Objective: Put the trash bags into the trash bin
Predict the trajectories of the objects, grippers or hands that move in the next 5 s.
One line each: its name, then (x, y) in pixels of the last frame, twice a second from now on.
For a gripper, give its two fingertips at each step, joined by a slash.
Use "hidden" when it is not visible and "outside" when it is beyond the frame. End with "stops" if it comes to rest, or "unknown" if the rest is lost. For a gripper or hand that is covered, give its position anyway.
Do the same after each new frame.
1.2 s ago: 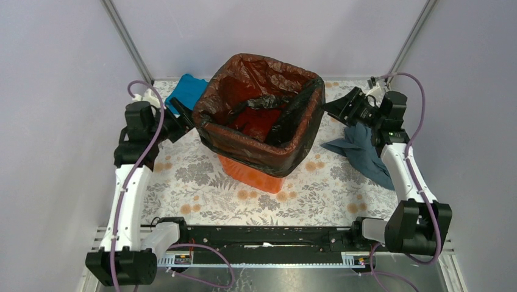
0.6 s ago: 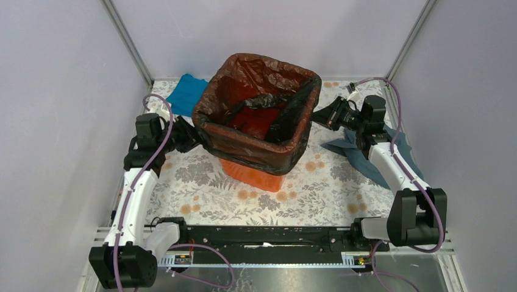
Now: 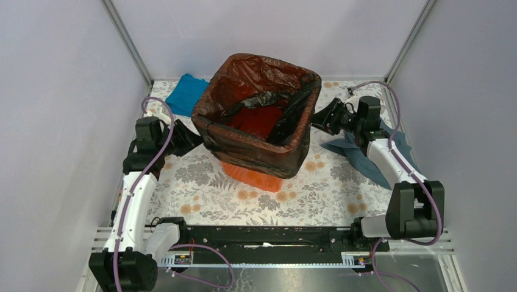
robot's left gripper: (200, 142)/(204, 139) (178, 133)/(196, 124) (187, 137)/(205, 129) (186, 137)/(205, 129) (177, 139)/(198, 131) (179, 137)/(201, 130) (176, 135)/(198, 128) (156, 129)/(181, 119) (136, 108)/(164, 99) (173, 98)/(198, 102) (199, 108)/(217, 128)
robot's right gripper: (307, 118)/(312, 123) (336, 80)/(359, 88) (247, 79)/(270, 73) (265, 88)/(289, 82) (241, 91)/(265, 84) (235, 99)/(258, 91) (252, 90)/(278, 83) (263, 109)/(288, 101) (255, 103)/(280, 96) (354, 54)/(384, 62) (324, 104)/(333, 120)

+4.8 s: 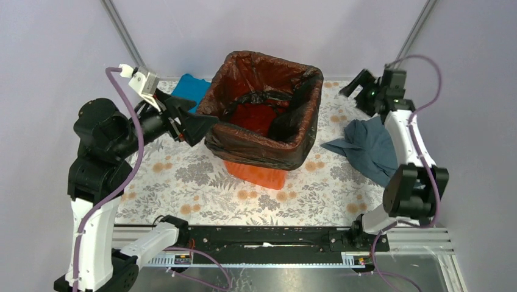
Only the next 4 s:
orange trash bin: (259, 118) (259, 118) (242, 122) (182, 140) (150, 147) (139, 149) stops
dark translucent trash bag: (259, 111) (259, 111) (242, 115) (180, 135) (147, 143) (136, 145) stops
robot's left gripper: (197, 102)/(218, 116) (208, 115)/(220, 139) (209, 117)/(217, 143) (206, 119)/(214, 146) (205, 118)/(214, 144) (183, 102)/(201, 119) (135, 86)/(161, 91) (133, 82)/(159, 85) unknown
robot's right gripper: (340, 92)/(355, 105) (313, 110)/(317, 128) (285, 125)/(286, 145) (235, 135)/(240, 154) (198, 136)/(204, 155) (260, 123)/(273, 138) (352, 114)/(378, 113) (384, 125)/(410, 119) unknown

